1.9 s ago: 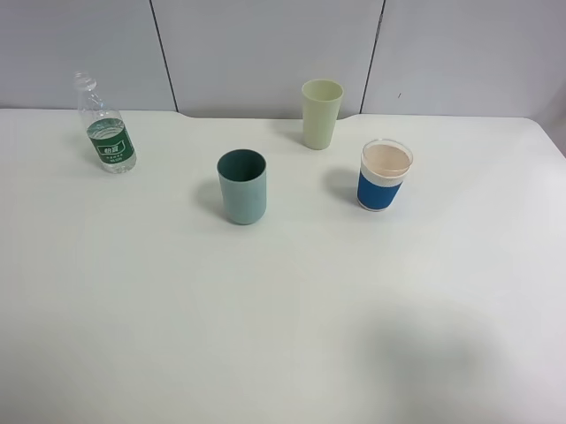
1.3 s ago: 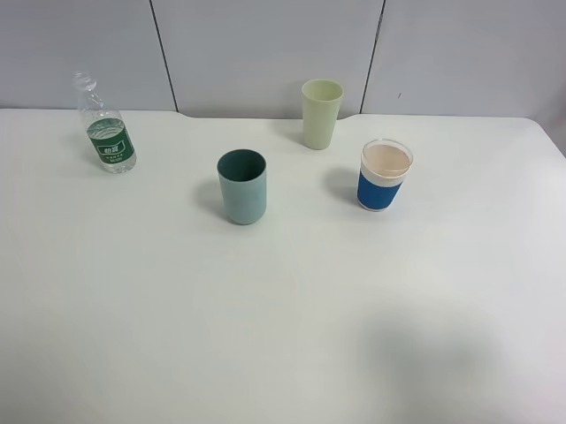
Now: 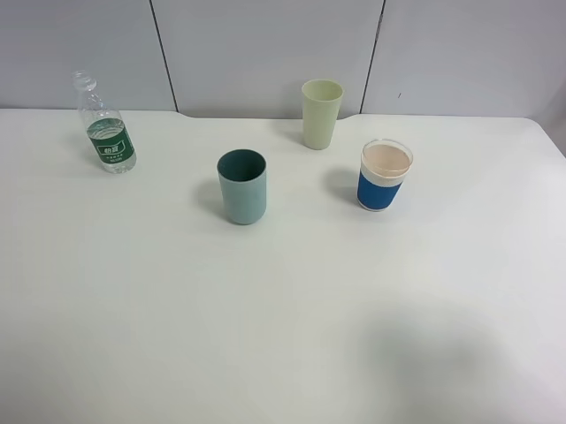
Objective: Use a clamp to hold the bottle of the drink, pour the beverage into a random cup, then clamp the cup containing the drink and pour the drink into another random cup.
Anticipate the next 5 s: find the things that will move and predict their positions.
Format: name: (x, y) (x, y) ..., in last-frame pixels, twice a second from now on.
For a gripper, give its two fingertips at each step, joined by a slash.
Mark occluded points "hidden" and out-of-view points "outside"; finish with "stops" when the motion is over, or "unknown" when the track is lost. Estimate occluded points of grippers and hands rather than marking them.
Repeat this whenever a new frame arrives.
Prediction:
left gripper: outside outside outside outside outside outside (67, 183)/(18, 163) (87, 183)/(28, 163) (110, 179)/(42, 159) (121, 163)/(54, 148) (134, 148)/(69, 140)

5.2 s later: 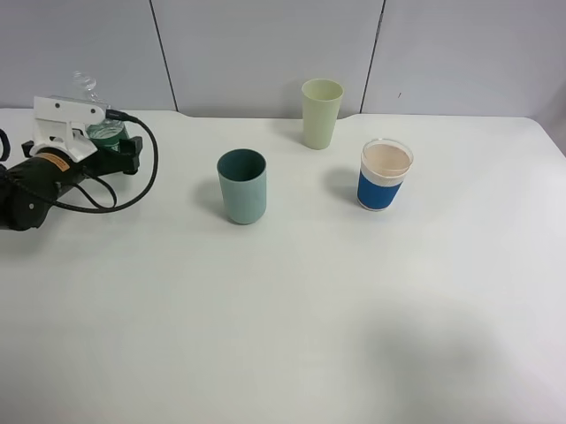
clear bottle with green label: (106, 129) (109, 129) (112, 129) (107, 117) (94, 98) (102, 96) (124, 109) (143, 123) (152, 133) (160, 142) (163, 142)
left gripper: (141, 144)/(77, 138) (139, 140)/(87, 135) (138, 135)/(97, 133) (133, 123)/(93, 120) (121, 108)/(79, 103) (129, 110)/(87, 96) (150, 124)/(111, 100) (164, 139)/(130, 106) (165, 150)/(140, 111) (162, 162)/(150, 117) (162, 162)/(155, 116)

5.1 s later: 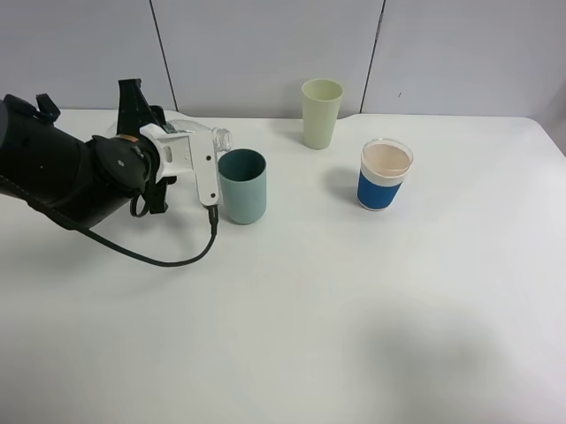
clear bottle with green label: (163, 140) (164, 132) (164, 122) (162, 111) (160, 105) (158, 103) (153, 96) (150, 93) (148, 91) (155, 87) (167, 78)
left gripper: (162, 161)/(156, 115) (161, 153)/(159, 107) (158, 141)/(160, 98) (155, 129)/(160, 88) (152, 124)/(158, 84) (150, 122)/(158, 82) (143, 116)/(154, 76) (141, 112)/(154, 73) (138, 108)/(154, 71) (145, 104)/(163, 69) (154, 93)/(178, 61)

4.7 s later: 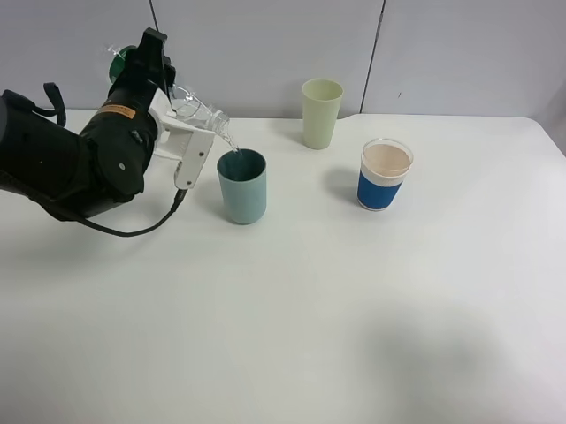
clear bottle with green label: (161, 84) (172, 74) (177, 60) (163, 106) (138, 103) (102, 77) (60, 87) (71, 115) (87, 141) (90, 146) (91, 146)
left gripper: (149, 101)/(170, 67) (158, 87)/(183, 57) (164, 74)/(195, 46) (154, 124)/(161, 84) (158, 122)/(120, 95) (131, 94)/(88, 86) (90, 91)/(48, 87) (99, 124)/(59, 121) (114, 147)/(74, 144) (118, 153)/(77, 149) (119, 154)/(78, 150)

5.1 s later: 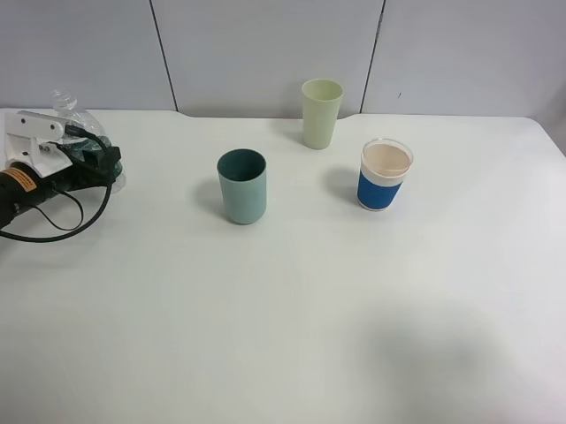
left gripper: (119, 154)/(79, 150) (130, 159)/(64, 143) (93, 153)/(22, 148) (54, 111)/(2, 115) outside outside outside outside outside outside outside

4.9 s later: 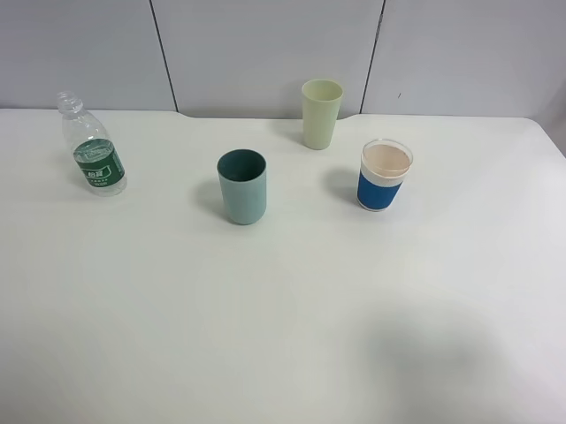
right gripper: outside outside outside outside outside outside outside (456, 171)/(456, 157) (347, 202)/(344, 190) (304, 232)/(299, 222) (293, 238)/(287, 229)

